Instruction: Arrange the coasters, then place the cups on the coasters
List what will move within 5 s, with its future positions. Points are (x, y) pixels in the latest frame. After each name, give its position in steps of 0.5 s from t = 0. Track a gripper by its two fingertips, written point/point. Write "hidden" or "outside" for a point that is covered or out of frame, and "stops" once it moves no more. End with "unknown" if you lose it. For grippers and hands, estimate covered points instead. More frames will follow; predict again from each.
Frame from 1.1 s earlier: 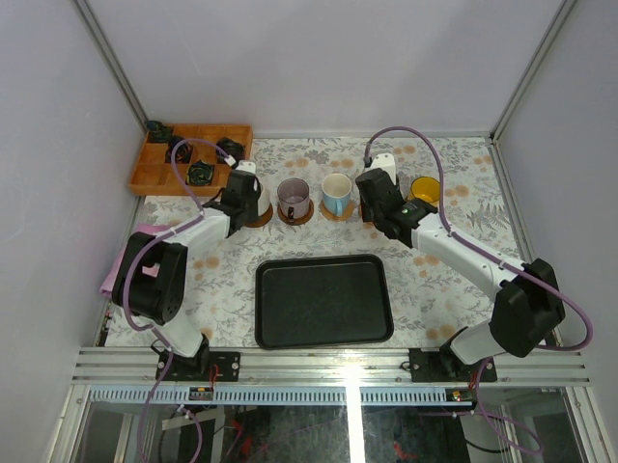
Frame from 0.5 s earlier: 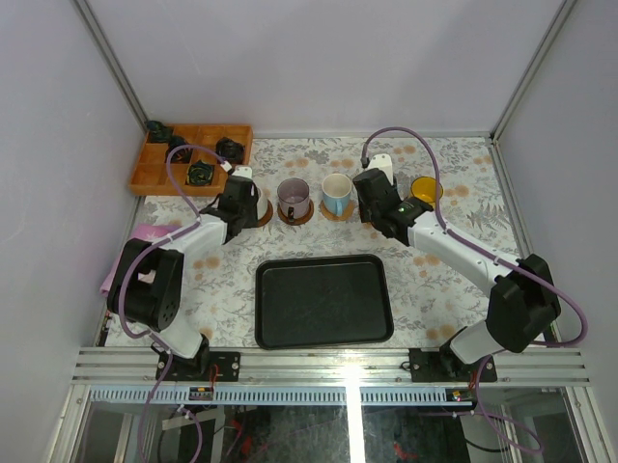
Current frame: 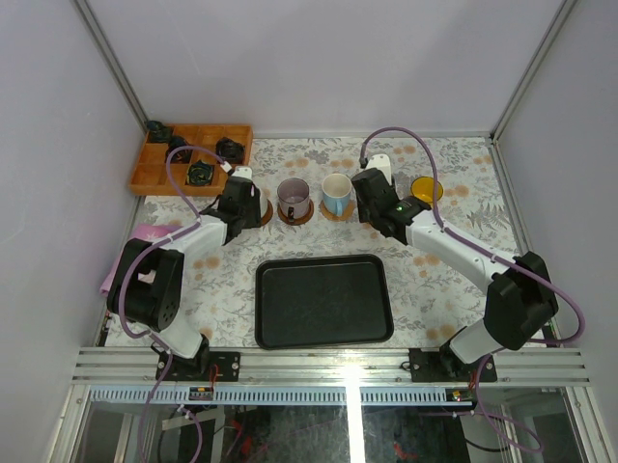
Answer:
robot's left gripper: (243, 217)/(256, 216) (245, 212)/(257, 213) (249, 212)/(255, 212) (249, 215)/(252, 215) (237, 215)/(262, 216) (231, 219)/(259, 220) (229, 221)/(257, 222) (226, 216)/(257, 215) (213, 205)/(247, 198) stops
robot's right gripper: (367, 209)/(383, 206) (366, 209)/(382, 207) (365, 210)/(381, 208) (365, 211)/(380, 209) (365, 211)/(380, 209) (365, 211)/(380, 209) (365, 211)/(380, 209) (371, 225)/(375, 224) (362, 241)/(364, 241) (362, 251)/(363, 251) (366, 254)/(367, 254)

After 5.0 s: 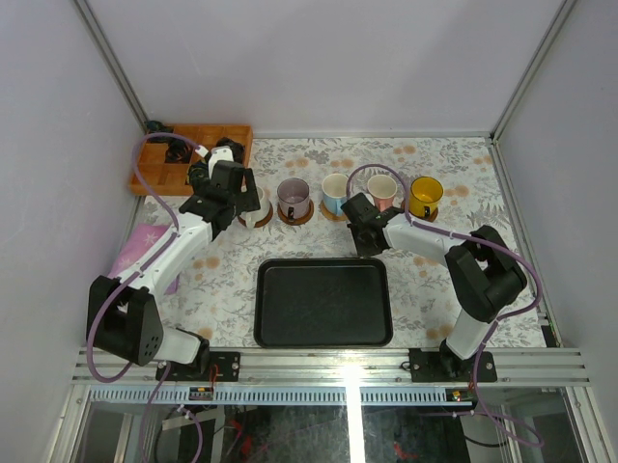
robot's left gripper: (217, 205)/(250, 198) (217, 205)/(250, 198) (217, 205)/(250, 198) (217, 205)/(250, 199) (226, 231)/(254, 226) (247, 259)/(258, 257) (254, 272)/(273, 268) (262, 282)/(266, 282) (266, 285)/(268, 285) (251, 284)/(275, 282) (250, 242)/(279, 239)
robot's right gripper: (366, 254)/(367, 254) (366, 254)/(367, 254) (368, 259)/(369, 259) (372, 253)/(373, 253) (384, 240)/(386, 240) (389, 258)/(391, 258) (390, 259)/(391, 259) (390, 259)/(391, 259) (390, 259)/(391, 259) (389, 257)/(390, 257) (389, 234)/(399, 233)

